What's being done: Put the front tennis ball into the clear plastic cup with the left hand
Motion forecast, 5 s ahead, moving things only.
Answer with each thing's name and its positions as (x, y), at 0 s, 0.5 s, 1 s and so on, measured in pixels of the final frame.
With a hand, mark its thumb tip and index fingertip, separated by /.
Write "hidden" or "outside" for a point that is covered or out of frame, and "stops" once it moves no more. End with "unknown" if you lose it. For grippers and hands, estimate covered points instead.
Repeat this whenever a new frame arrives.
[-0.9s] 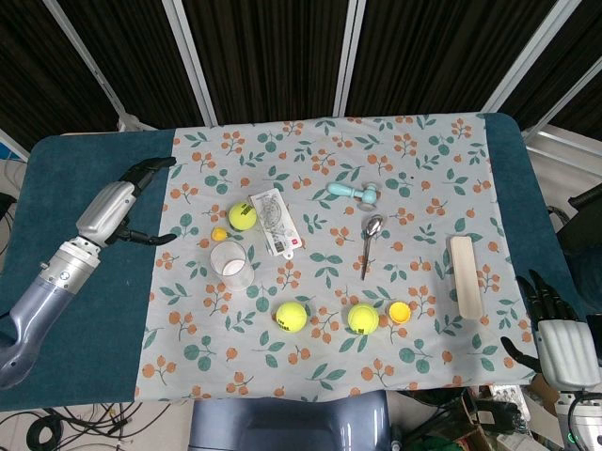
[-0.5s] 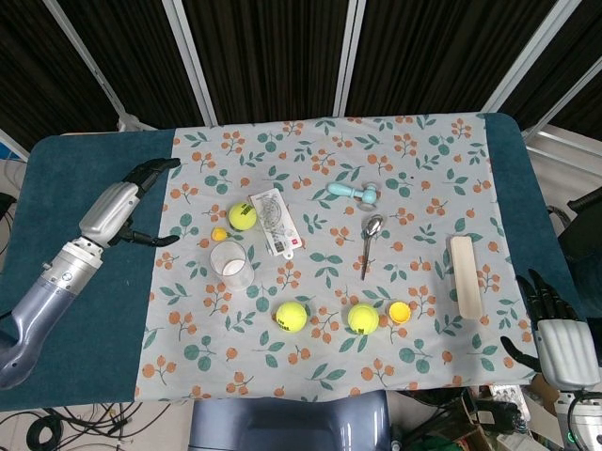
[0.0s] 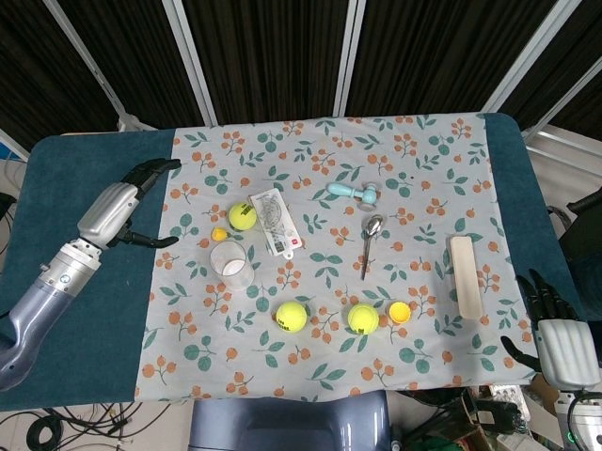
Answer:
yellow tennis ball: (292, 317) (292, 317) (292, 317) (292, 317) (292, 317) (292, 317) (292, 317) (292, 317) (292, 314) (300, 302) (308, 277)
left robot hand: (179, 239)/(182, 163) (197, 235)/(203, 160) (249, 277)/(278, 204) (270, 318)/(315, 252) (272, 337)/(320, 279) (275, 342)/(321, 289) (279, 342)/(322, 292) (284, 338)/(322, 295) (290, 333)/(318, 303) (301, 319)/(320, 295) (309, 295)/(328, 269)

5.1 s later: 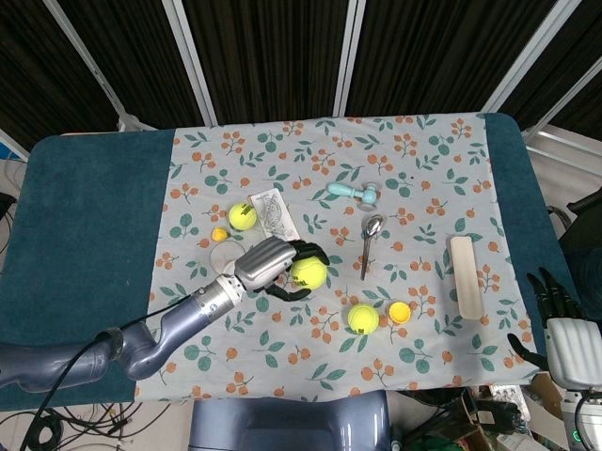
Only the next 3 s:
yellow tennis ball: (309, 272) (279, 238) (215, 238) (217, 247) (229, 266) (234, 270) (236, 272)
left robot hand: (310, 290)/(329, 263) (283, 258)/(302, 228) (220, 257)/(236, 227) (222, 266)/(238, 238) (222, 284)/(250, 236) (214, 267)/(243, 210) (102, 293)/(102, 228)

